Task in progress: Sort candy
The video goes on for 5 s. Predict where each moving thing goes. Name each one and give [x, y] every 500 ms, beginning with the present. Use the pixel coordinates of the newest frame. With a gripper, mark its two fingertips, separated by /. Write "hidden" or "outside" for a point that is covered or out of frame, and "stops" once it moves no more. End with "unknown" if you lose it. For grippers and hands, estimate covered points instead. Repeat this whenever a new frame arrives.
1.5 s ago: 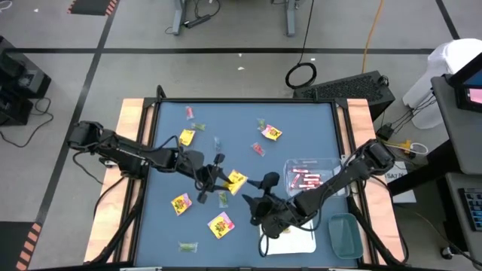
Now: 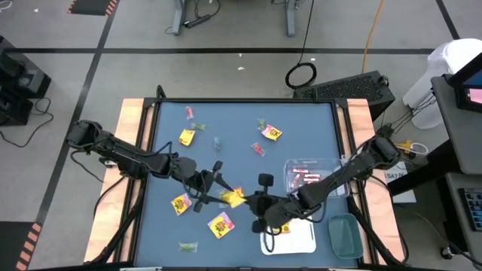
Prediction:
yellow and pink candy packet: [233, 197] [246, 209] [258, 215] [260, 212] [261, 215] [261, 217] [261, 218] [261, 215] [259, 220] [260, 227] [273, 229]
robot's right gripper: [241, 199]/[241, 199] [253, 209]/[253, 209] [263, 214]/[263, 213] [267, 211]/[267, 211] [267, 212]/[267, 211] [267, 211]/[267, 211] [267, 211]/[267, 211] [267, 211]/[267, 211] [265, 222]/[265, 221] [265, 228]/[265, 228] [280, 231]/[280, 231]

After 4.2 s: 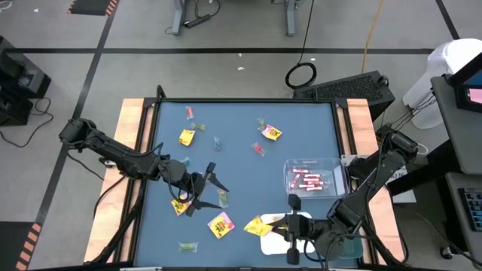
yellow and pink candy packet: [258, 226] [261, 228] [280, 229] [289, 233] [288, 238] stops
robot's left gripper: [229, 192]/[221, 208] [229, 192]/[221, 209] [229, 192]/[221, 208] [228, 193]/[221, 209] [228, 193]/[221, 209] [219, 213]/[209, 228] [210, 229]/[201, 242] [214, 225]/[209, 234] [214, 225]/[209, 234] [215, 225]/[215, 225] [219, 222]/[219, 222]
robot's right gripper: [265, 227]/[265, 227] [269, 230]/[269, 229] [286, 234]/[286, 234] [295, 238]/[295, 237] [294, 241]/[296, 237] [290, 242]/[292, 239] [269, 242]/[269, 237] [256, 226]/[257, 221] [253, 226]/[254, 221] [253, 226]/[254, 221] [239, 226]/[241, 222]

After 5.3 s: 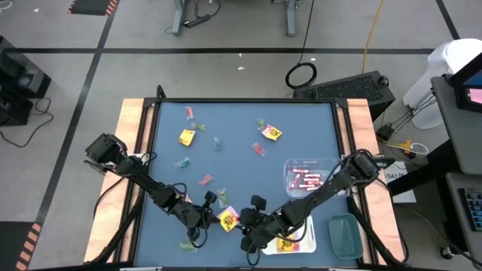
yellow and pink candy packet: [229, 218] [231, 216] [231, 215] [230, 215] [230, 215] [229, 215] [229, 212] [228, 209] [228, 209] [232, 209] [249, 221]
robot's left gripper: [220, 221]/[219, 221] [224, 217]/[224, 218] [225, 216]/[225, 216] [226, 213]/[225, 217] [227, 214]/[224, 227] [226, 220]/[226, 221] [221, 212]/[220, 212] [221, 212]/[221, 212] [221, 211]/[221, 212] [222, 207]/[218, 219] [216, 202]/[212, 221]
robot's right gripper: [236, 226]/[237, 220] [234, 231]/[235, 215] [232, 221]/[234, 211] [233, 217]/[233, 216] [229, 222]/[229, 221] [230, 220]/[231, 215] [238, 216]/[241, 205] [233, 208]/[235, 199] [234, 205]/[234, 205] [238, 203]/[238, 203] [258, 213]/[258, 213]

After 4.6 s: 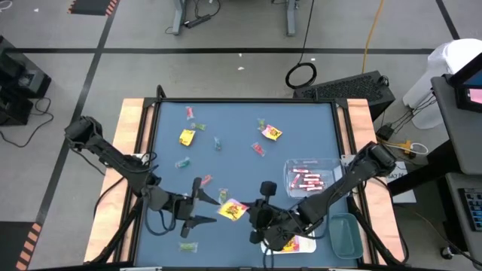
yellow and pink candy packet: [233, 209] [253, 224] [266, 235] [270, 241] [272, 244] [270, 239] [272, 241] [280, 240] [290, 235] [296, 232] [295, 234]
robot's left gripper: [220, 206]/[217, 221] [216, 202]/[212, 221] [216, 202]/[212, 220] [216, 202]/[212, 221] [217, 200]/[213, 219] [222, 188]/[220, 206] [223, 183]/[222, 201] [222, 185]/[221, 203] [216, 190]/[215, 207] [204, 197]/[203, 213] [191, 207]/[188, 223]
robot's right gripper: [241, 204]/[241, 204] [261, 215]/[261, 215] [272, 224]/[272, 224] [278, 231]/[278, 231] [277, 229]/[277, 229] [277, 232]/[277, 232] [278, 234]/[278, 234] [290, 240]/[290, 240] [303, 231]/[303, 231] [306, 232]/[308, 228] [301, 237]/[303, 230]

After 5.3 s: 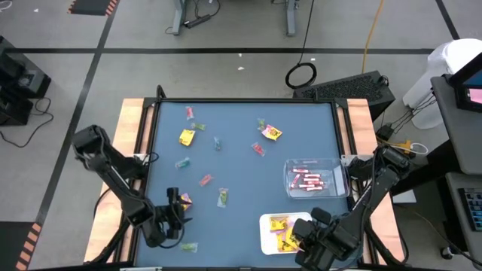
yellow and pink candy packet: [181, 203] [181, 203] [183, 206] [188, 218] [194, 233] [204, 227] [215, 217] [224, 219] [236, 226] [250, 231] [272, 231]
robot's left gripper: [192, 204]/[192, 218] [191, 202]/[192, 211] [191, 208]/[191, 209] [194, 218]/[194, 218] [197, 249]/[197, 249] [213, 239]/[213, 239] [222, 228]/[222, 228] [223, 225]/[223, 226] [226, 222]/[220, 233] [226, 214]/[220, 231] [226, 213]/[220, 230]
robot's right gripper: [299, 240]/[302, 234] [297, 239]/[299, 233] [294, 243]/[296, 237] [278, 248]/[279, 240] [234, 247]/[233, 237] [226, 244]/[222, 229] [220, 228]/[217, 216] [219, 224]/[218, 220] [223, 226]/[223, 226] [252, 240]/[252, 240] [276, 237]/[276, 236]

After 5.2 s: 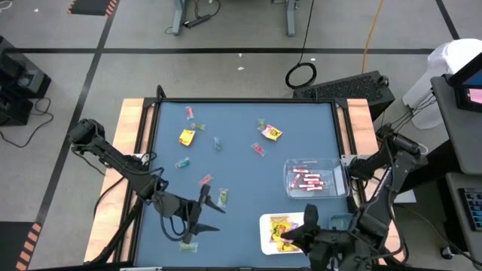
robot's left gripper: [225, 213]/[219, 230] [225, 213]/[220, 230] [225, 213]/[220, 230] [225, 213]/[220, 230] [226, 212]/[220, 229] [226, 212]/[220, 229] [226, 212]/[220, 229] [226, 212]/[220, 229] [225, 212]/[220, 229] [225, 212]/[219, 228] [222, 192]/[221, 207]
robot's right gripper: [281, 238]/[281, 237] [280, 242]/[280, 241] [278, 242]/[278, 241] [280, 238]/[279, 238] [279, 237]/[279, 237] [280, 238]/[279, 238] [280, 238]/[279, 238] [279, 238]/[279, 238] [278, 243]/[278, 242] [274, 236]/[274, 235] [275, 232]/[276, 227]

